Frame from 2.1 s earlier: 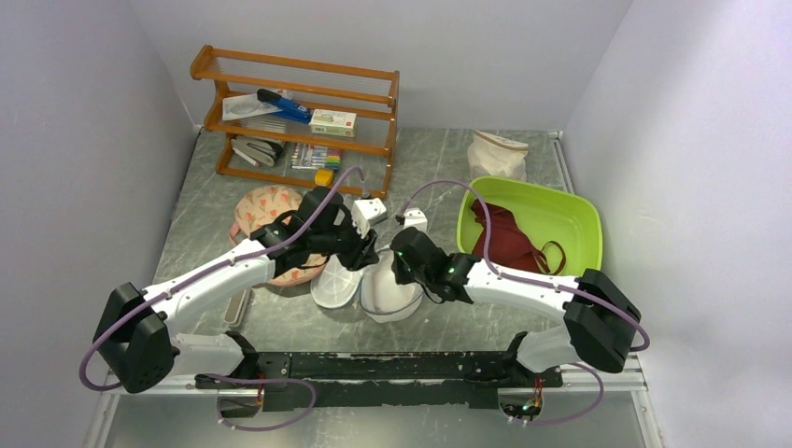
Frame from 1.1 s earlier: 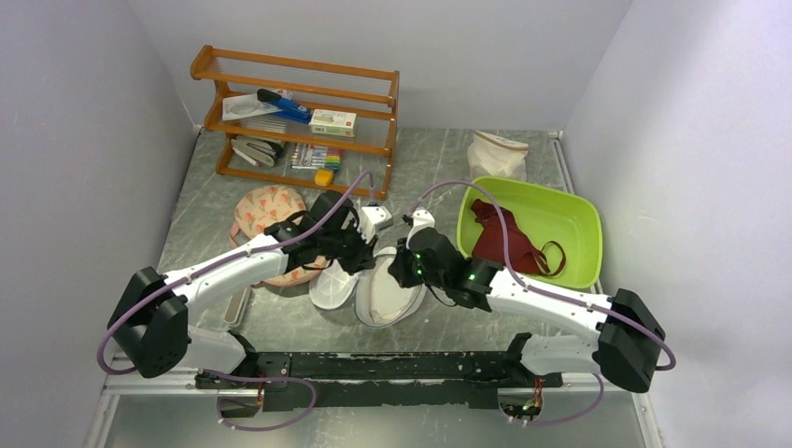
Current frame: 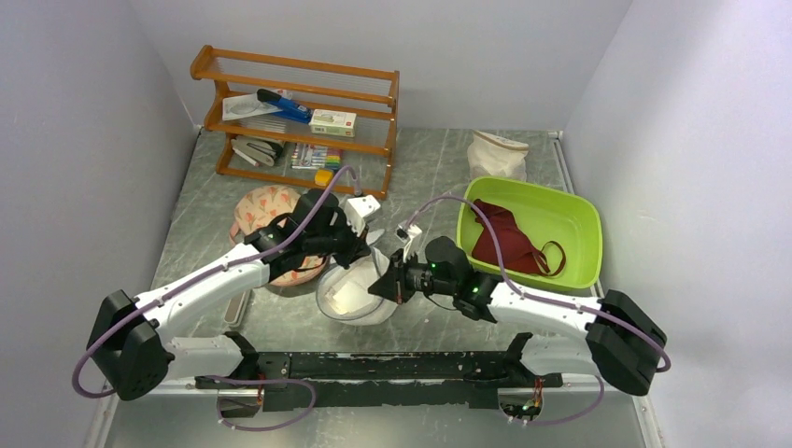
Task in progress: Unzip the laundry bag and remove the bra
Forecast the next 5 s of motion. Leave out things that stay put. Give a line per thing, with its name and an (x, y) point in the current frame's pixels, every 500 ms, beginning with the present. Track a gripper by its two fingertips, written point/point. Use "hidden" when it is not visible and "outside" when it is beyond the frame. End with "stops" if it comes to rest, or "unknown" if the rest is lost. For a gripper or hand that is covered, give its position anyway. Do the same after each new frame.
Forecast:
white mesh laundry bag: (356, 290) (351, 292) (374, 282) stops
white bra: (355, 291) (351, 295) (378, 286) (383, 284) (385, 284) (386, 285) (388, 286) (389, 286) (388, 287) (388, 289) (388, 273)
robot's right gripper: (368, 289)/(369, 289) (352, 276)/(352, 275) (380, 246)/(381, 246) (394, 272)/(395, 272) (392, 272)/(400, 270) (378, 264)/(393, 265) (377, 260)/(389, 261) (380, 261)/(381, 261) (387, 260)/(388, 259) (385, 271)/(386, 271) (395, 260)/(395, 260)

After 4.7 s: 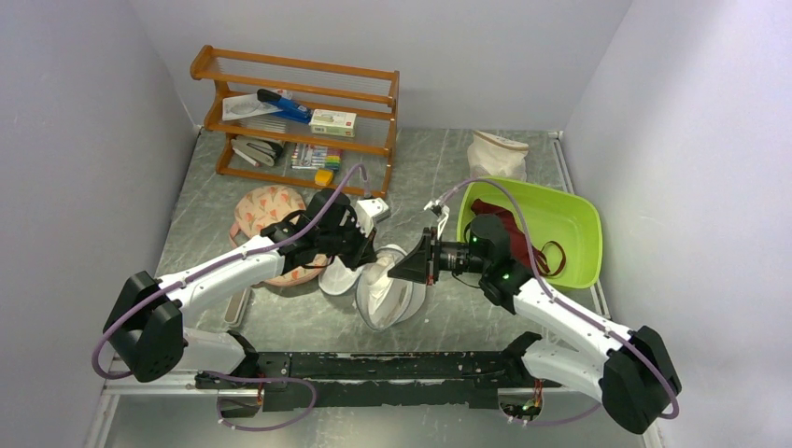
white mesh laundry bag: (376, 283) (379, 282) (378, 277) (374, 274) (367, 268) (365, 270) (365, 270) (365, 270) (365, 270) (377, 268) (385, 263)
white bra: (387, 290) (389, 264) (419, 238) (457, 215) (493, 222) (515, 227) (517, 233) stops
robot's left gripper: (377, 258)/(377, 258) (376, 258)/(376, 258) (376, 258)/(376, 258) (374, 255)/(378, 260) (366, 239)/(380, 257) (353, 227)/(371, 246) (339, 216)/(361, 235) (325, 211)/(350, 227) (285, 200)/(318, 210) stops
robot's right gripper: (388, 272)/(389, 271) (396, 239)/(397, 239) (417, 211)/(418, 210) (474, 180)/(475, 180) (506, 182)/(508, 183) (546, 194)/(547, 195) (528, 185)/(553, 205) (426, 214)/(453, 217) (362, 267)/(387, 254) (393, 268)/(424, 259) (398, 255)/(432, 245)

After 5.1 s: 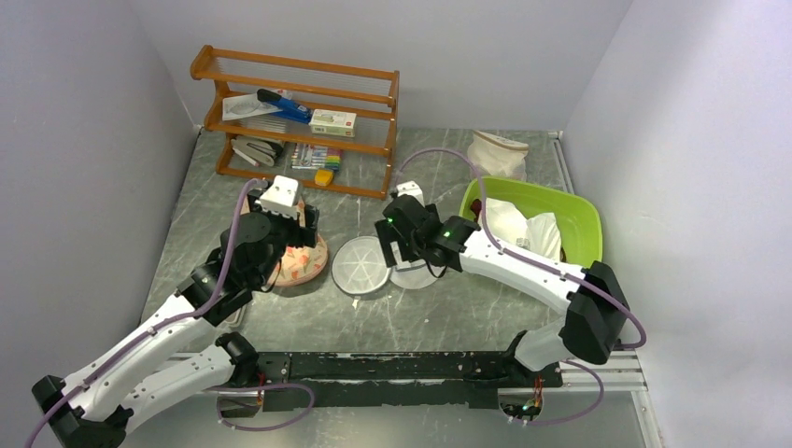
white mesh laundry bag: (386, 262) (391, 252) (390, 251) (390, 251) (397, 248) (397, 249) (391, 254) (386, 260) (392, 260) (399, 263) (400, 265)
robot's left gripper: (284, 200)/(317, 210) (253, 201)/(289, 204) (249, 201)/(287, 203) (251, 202)/(289, 204) (253, 202)/(291, 204) (252, 202)/(290, 204) (253, 202)/(291, 204) (254, 202)/(292, 205) (258, 202)/(296, 206) stops
robot's right gripper: (389, 253)/(423, 242) (346, 287)/(366, 270) (331, 293)/(344, 282) (331, 290)/(342, 282) (347, 284)/(349, 283) (347, 246)/(348, 245) (337, 240)/(338, 240) (372, 238)/(373, 238) (408, 242)/(408, 242) (429, 255)/(430, 256) (430, 262)/(431, 263)

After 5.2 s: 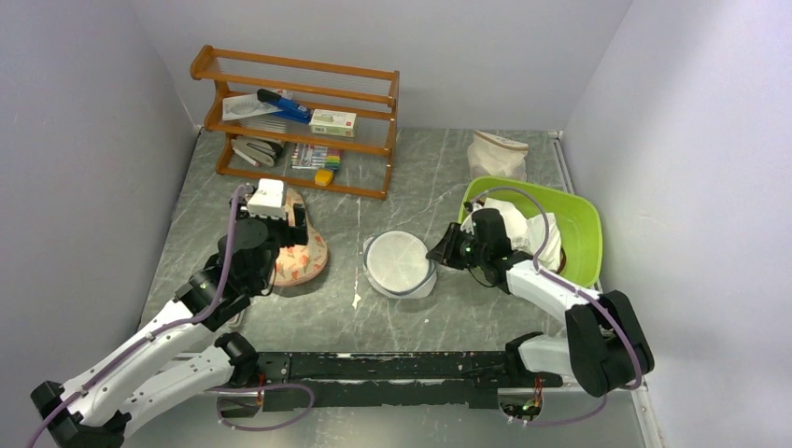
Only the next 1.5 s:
robot's left gripper: (265, 203)/(302, 208) (281, 204)/(319, 213) (302, 171)/(337, 174) (251, 133)/(293, 139)
robot's right gripper: (427, 255)/(432, 257) (437, 232)/(465, 232) (464, 203)/(504, 199) (480, 192)/(522, 189)

